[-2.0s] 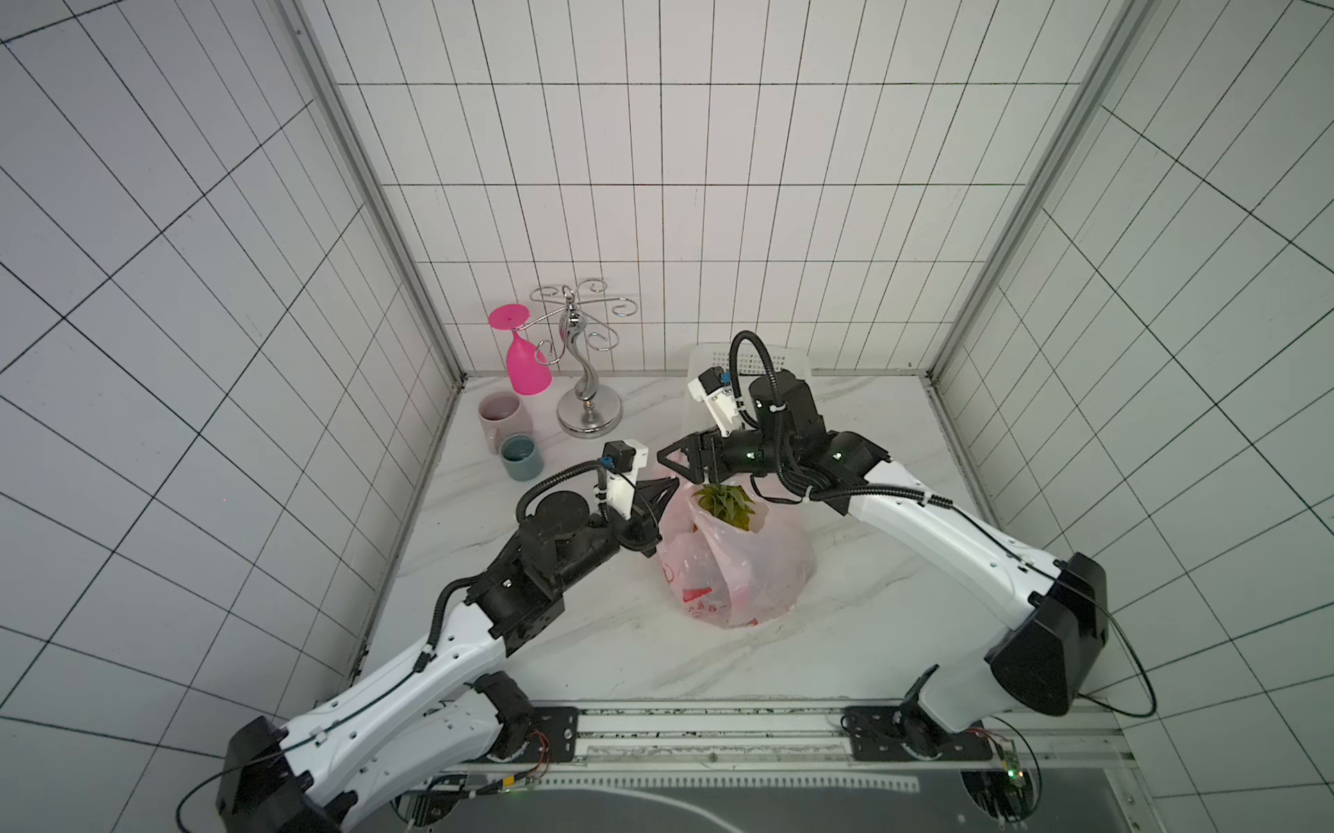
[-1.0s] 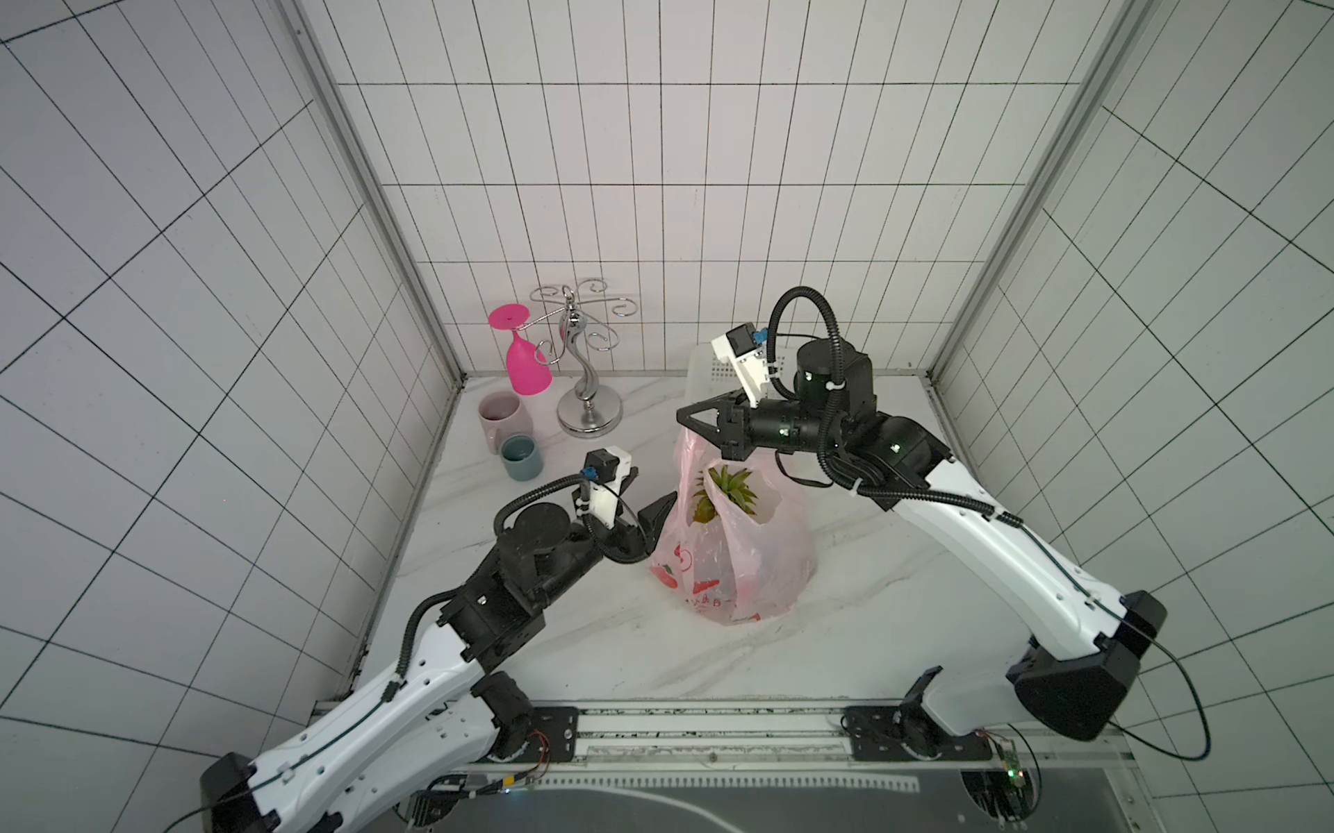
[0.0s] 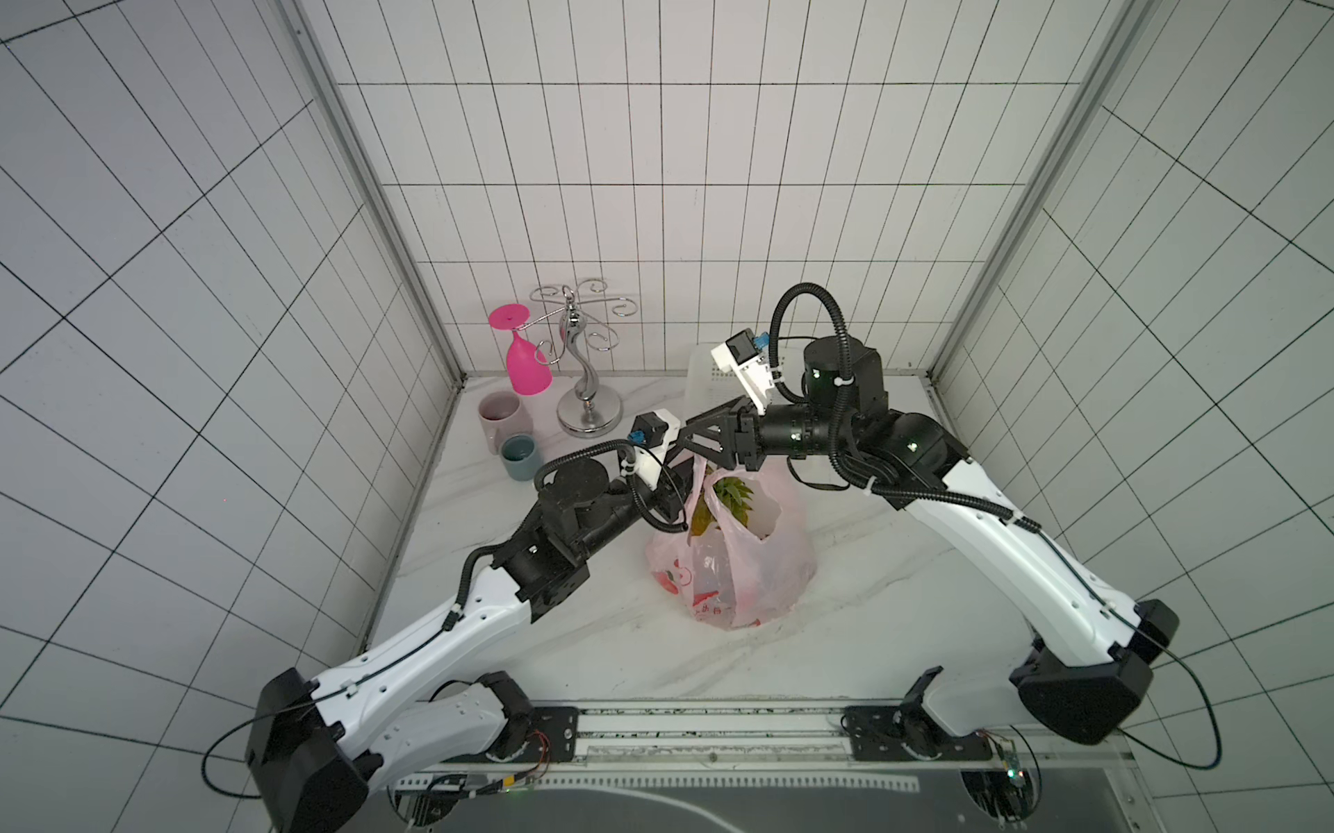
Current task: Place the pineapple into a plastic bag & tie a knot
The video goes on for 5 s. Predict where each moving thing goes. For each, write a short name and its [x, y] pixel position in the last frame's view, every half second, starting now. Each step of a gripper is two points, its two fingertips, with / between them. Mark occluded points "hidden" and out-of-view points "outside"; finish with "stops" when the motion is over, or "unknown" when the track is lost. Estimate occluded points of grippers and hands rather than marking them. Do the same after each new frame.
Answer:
pink plastic bag: [732, 548] [732, 541] [730, 544] [736, 537] [742, 530] [746, 525] [746, 525] [743, 523] stops
robot's left gripper: [691, 437]/[709, 451] [690, 423]/[691, 423] [689, 431]/[690, 431] [634, 406]/[670, 428] [640, 430]/[675, 468] [691, 439]/[732, 493] [697, 438]/[740, 491] [702, 427]/[749, 470] [743, 457]/[754, 472] [709, 443]/[709, 443] [705, 446]/[706, 446]
robot's right gripper: [676, 436]/[688, 426] [716, 474]/[726, 452] [669, 496]/[680, 476] [660, 483]/[662, 472] [696, 431]/[697, 431] [704, 442]/[704, 442] [703, 442]/[704, 442] [700, 439]/[700, 439] [703, 442]/[703, 441] [734, 432]/[748, 421] [766, 411]/[806, 389]

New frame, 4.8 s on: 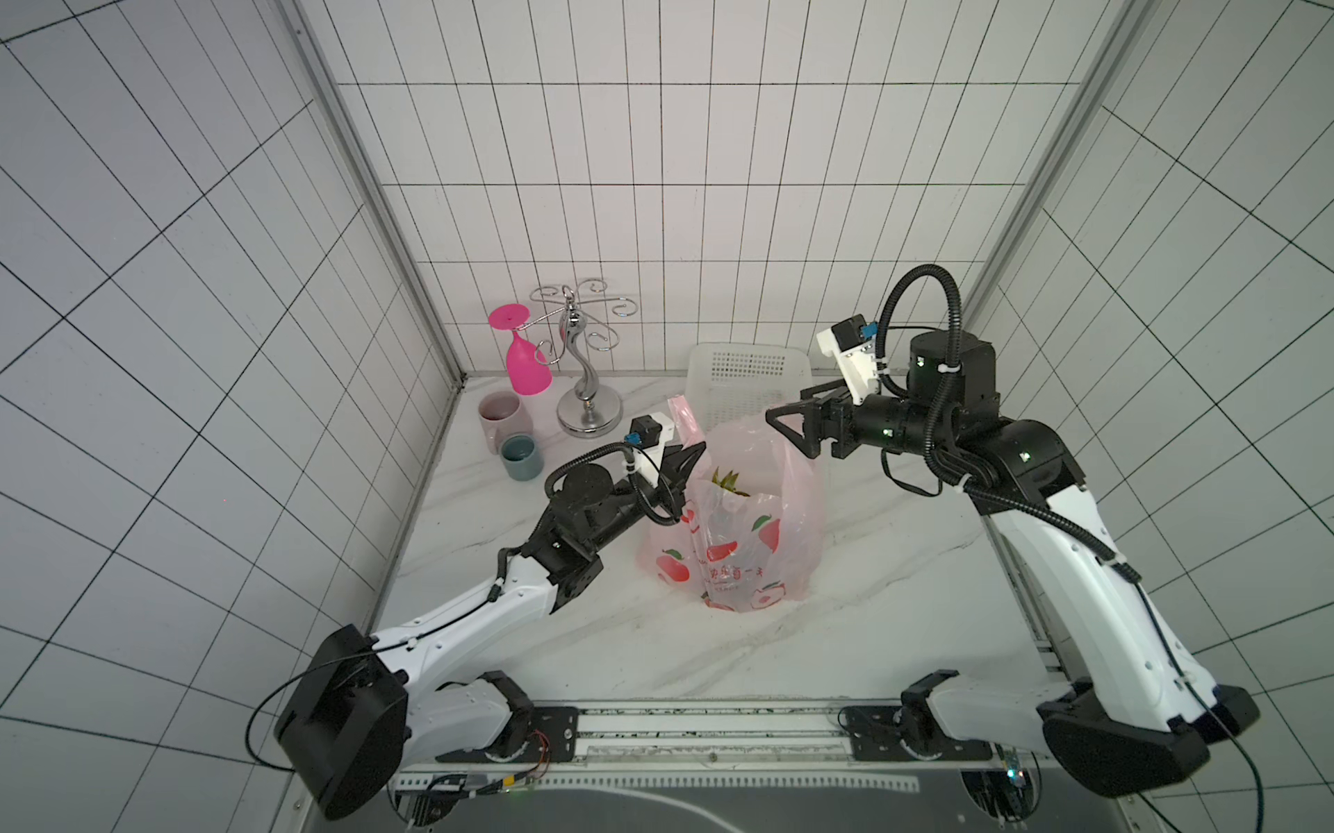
pink plastic bag: [736, 516] [736, 519] [736, 521] [736, 523] [740, 521] [709, 514] [701, 528] [706, 545] stops
pineapple with green leaves: [732, 521] [731, 521] [730, 522] [730, 523] [727, 521] [713, 529] [705, 533] [706, 545] stops
robot's left gripper: [703, 444]/[703, 444] [712, 450]/[712, 451] [716, 453]/[717, 453] [717, 454]/[718, 454] [715, 457]/[715, 457] [713, 464]/[714, 465] [718, 470]/[718, 471] [728, 485]/[732, 492] [717, 485]/[731, 513] [722, 485]/[735, 510] [733, 475]/[739, 484]
robot's right gripper: [768, 415]/[801, 397] [757, 407]/[797, 380] [735, 425]/[768, 397] [727, 437]/[755, 412] [754, 414]/[755, 413] [734, 416]/[734, 415] [723, 454]/[723, 453] [705, 464]/[705, 464] [708, 472]/[709, 471] [697, 467]/[697, 466] [686, 463]/[686, 462]

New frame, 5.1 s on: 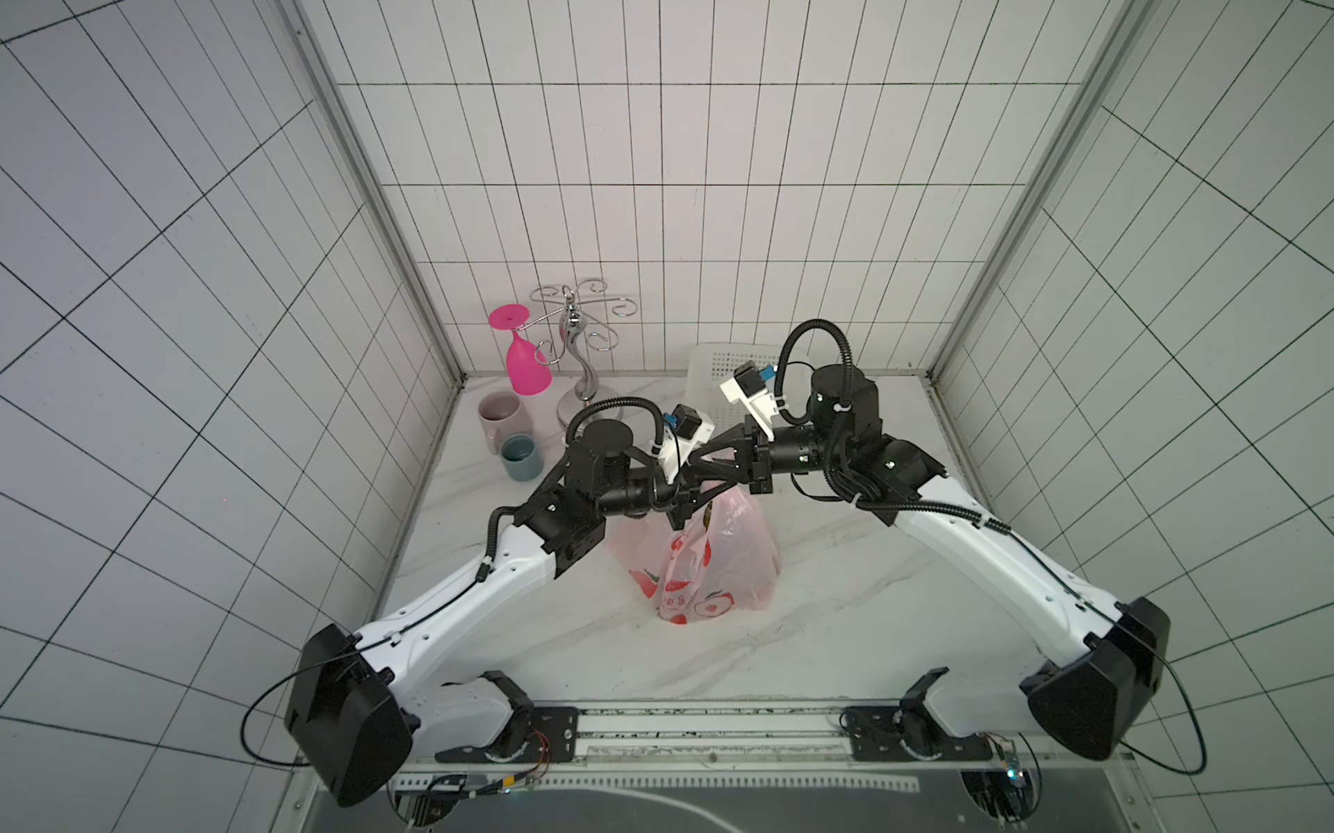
robot's right gripper: [688, 460]/[688, 459] [752, 418]/[769, 399] [723, 440]/[731, 434] [716, 440]/[716, 440] [713, 434]/[713, 434] [724, 430]/[725, 430] [735, 485]/[735, 484] [700, 515]/[700, 514] [709, 469]/[709, 468] [714, 466]/[714, 466] [701, 511]/[702, 510]

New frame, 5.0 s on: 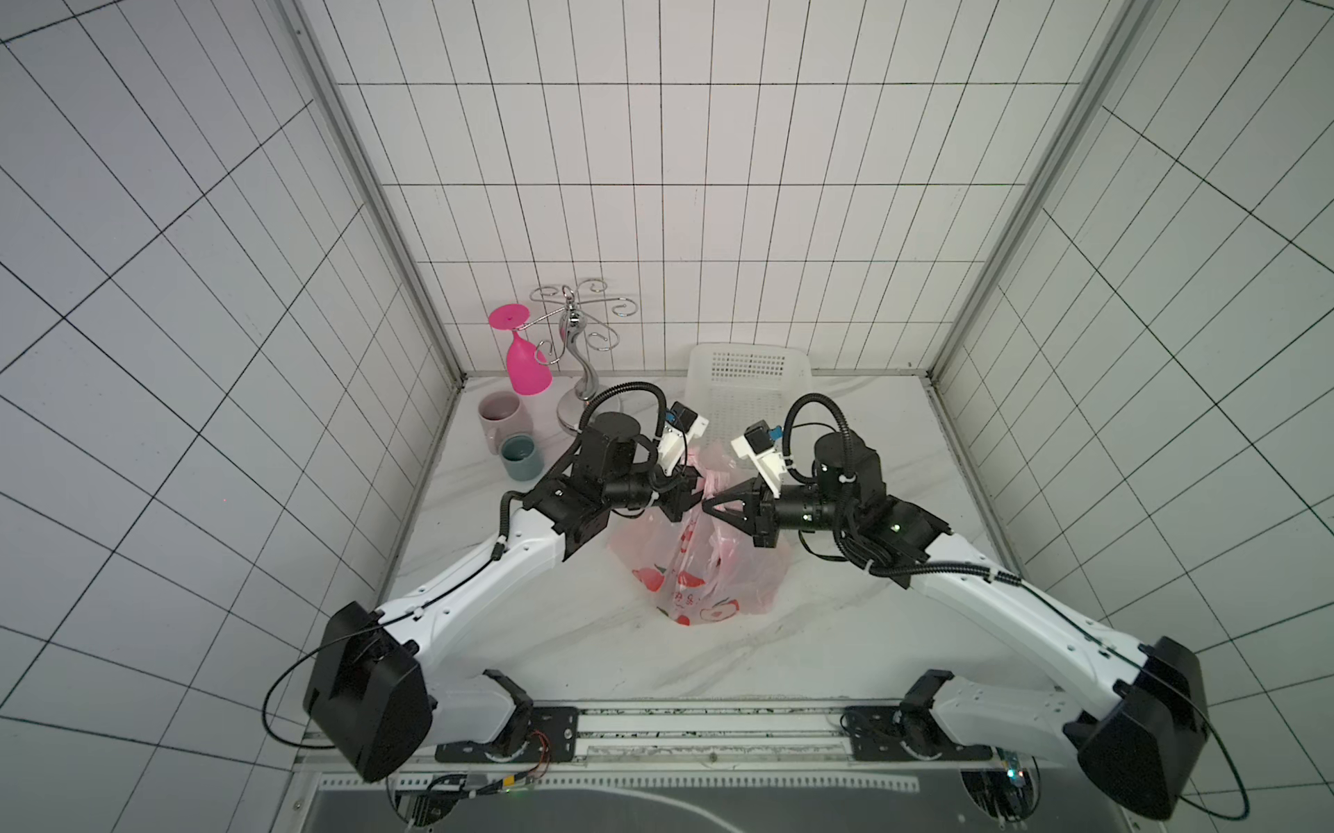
robot's left gripper: [724, 480]/[724, 481] [708, 495]/[709, 495] [705, 496]/[710, 500] [707, 498]/[713, 503] [710, 497]/[715, 501] [717, 502]/[717, 502] [724, 497]/[724, 497] [724, 494]/[724, 494] [725, 491]/[725, 491] [721, 487]/[726, 494] [711, 503]/[722, 516]
robot's right gripper: [702, 511]/[702, 510] [688, 521]/[689, 520] [697, 516]/[697, 515] [697, 519]/[697, 519] [691, 526]/[691, 525] [691, 534]/[694, 527] [727, 504]/[738, 477] [722, 508]/[731, 488] [709, 521]/[715, 505] [714, 508]/[715, 507] [727, 495]/[728, 495]

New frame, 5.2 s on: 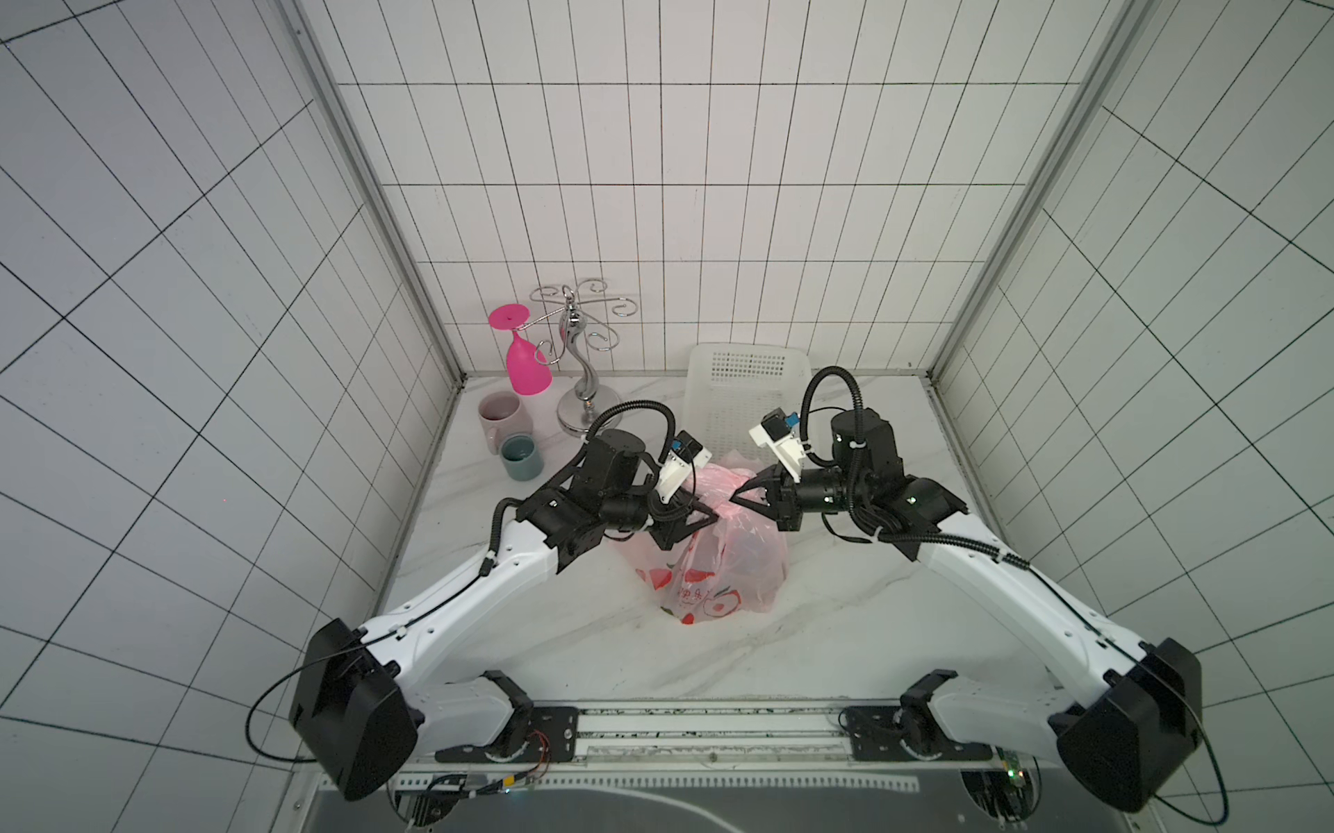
pink plastic bag: [707, 546] [709, 544] [712, 540] [713, 545] [713, 546] [712, 551] [709, 558] [713, 569] [727, 585] [738, 577] [734, 573]
robot's left gripper: [711, 511]/[717, 517] [708, 504]/[708, 505] [721, 514]/[721, 514] [742, 513]/[742, 514] [746, 522]/[753, 530] [652, 491]/[677, 510] [686, 506]/[711, 530] [711, 514]/[711, 515] [727, 547]/[727, 547] stops
robot's right gripper: [727, 495]/[728, 494] [731, 490]/[731, 489] [732, 477]/[733, 476] [729, 465]/[730, 464] [730, 470]/[730, 470] [725, 484]/[725, 483] [729, 499]/[729, 498] [740, 511]/[741, 510] [745, 497]/[746, 497] [726, 484]/[726, 483] [714, 487]/[714, 487]

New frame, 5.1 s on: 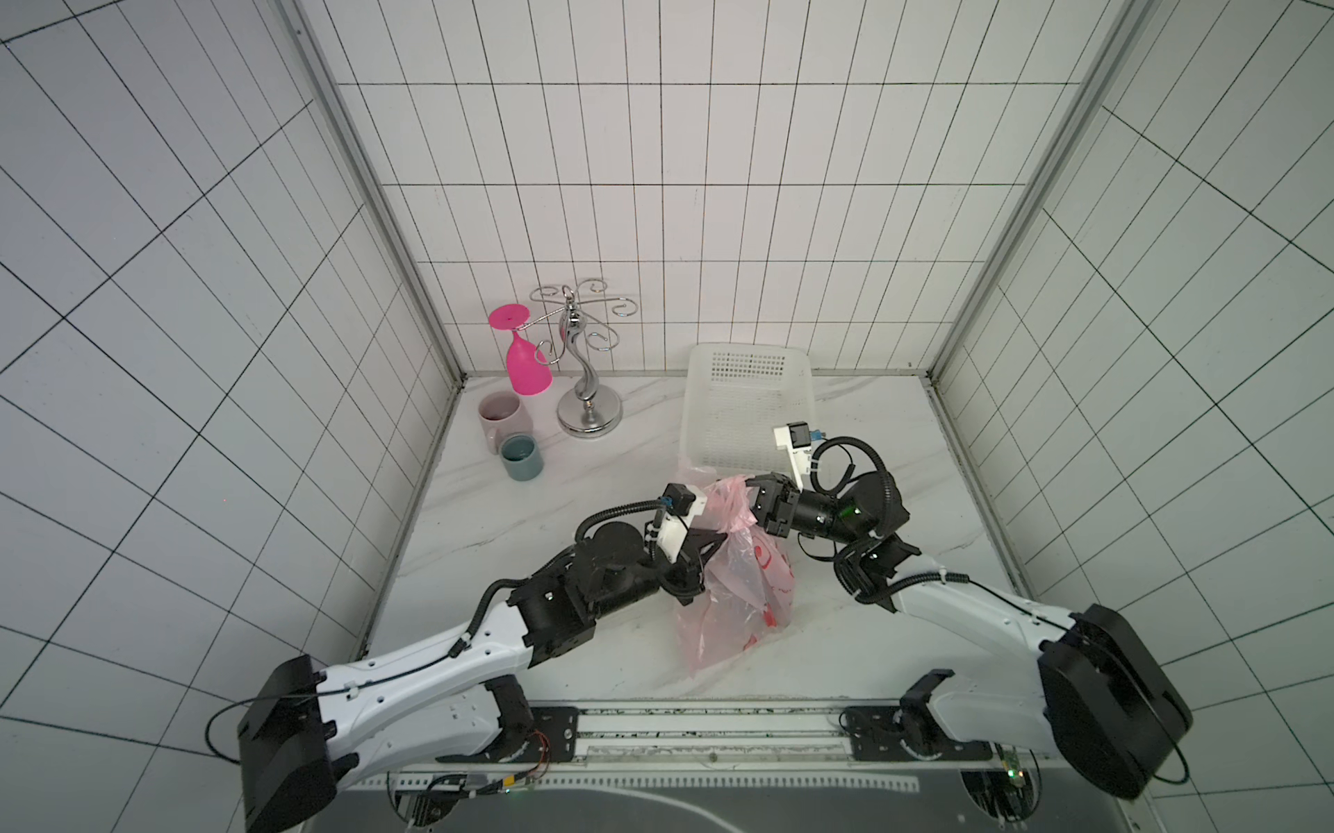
pink plastic bag: [734, 573] [737, 578] [733, 570] [747, 569] [722, 569] [723, 576] [740, 575] [733, 575] [723, 571] [712, 569] [702, 569]
robot's left gripper: [725, 538]/[726, 539] [732, 536]/[732, 536] [731, 540]/[731, 540] [748, 534]/[749, 534] [699, 527]/[710, 540] [676, 489]/[700, 508] [729, 526]/[732, 530] [706, 515]/[714, 522] [655, 486]/[672, 500] [677, 483]/[695, 500] [689, 489]/[699, 502]

